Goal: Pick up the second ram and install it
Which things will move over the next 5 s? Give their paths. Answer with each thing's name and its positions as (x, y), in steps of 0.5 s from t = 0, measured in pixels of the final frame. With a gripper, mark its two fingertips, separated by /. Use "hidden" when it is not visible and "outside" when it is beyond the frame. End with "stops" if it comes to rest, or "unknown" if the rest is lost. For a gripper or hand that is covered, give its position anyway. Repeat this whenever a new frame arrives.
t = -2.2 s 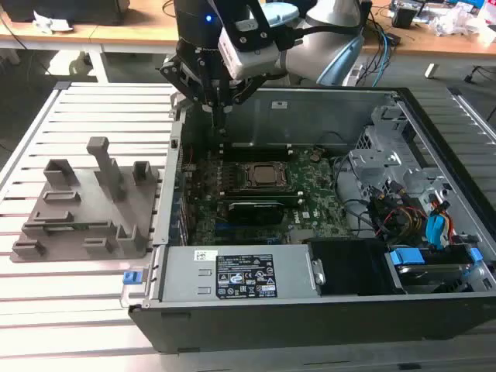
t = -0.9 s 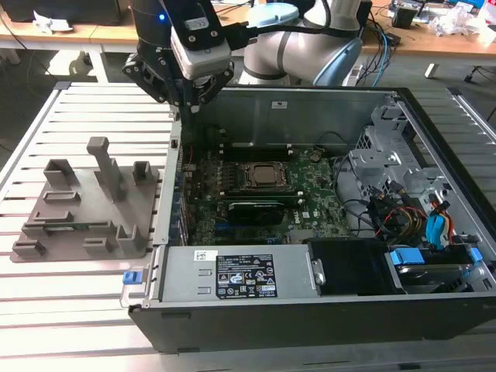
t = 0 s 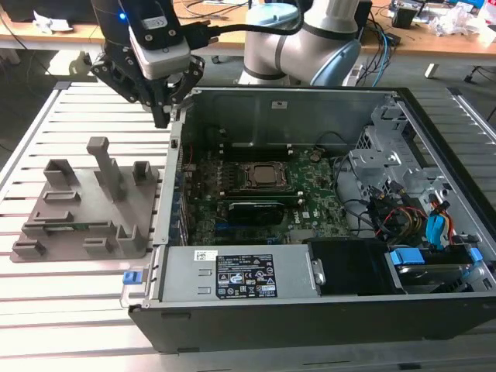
gripper: (160, 136)/(160, 136) (151, 137)/(151, 137) (141, 137)/(141, 137) (131, 137)/(131, 137) (111, 138)/(111, 138) (101, 138)/(101, 138) (89, 139)/(89, 139) (75, 140)/(75, 140) (57, 140)/(56, 140) (45, 141)/(45, 141) (37, 142)/(36, 142)

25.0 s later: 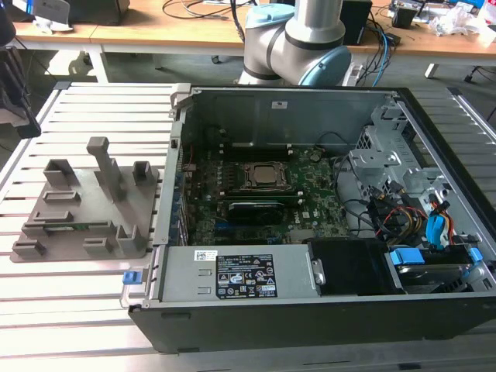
gripper: (32, 149)/(32, 149) (32, 149)/(32, 149) (32, 149)/(32, 149) (33, 149)/(32, 149) (35, 145)/(30, 153) (39, 147)/(31, 160) (43, 152)/(35, 166) (45, 156)/(38, 170) (48, 160)/(41, 174) (49, 163)/(42, 177) (51, 165)/(44, 179)

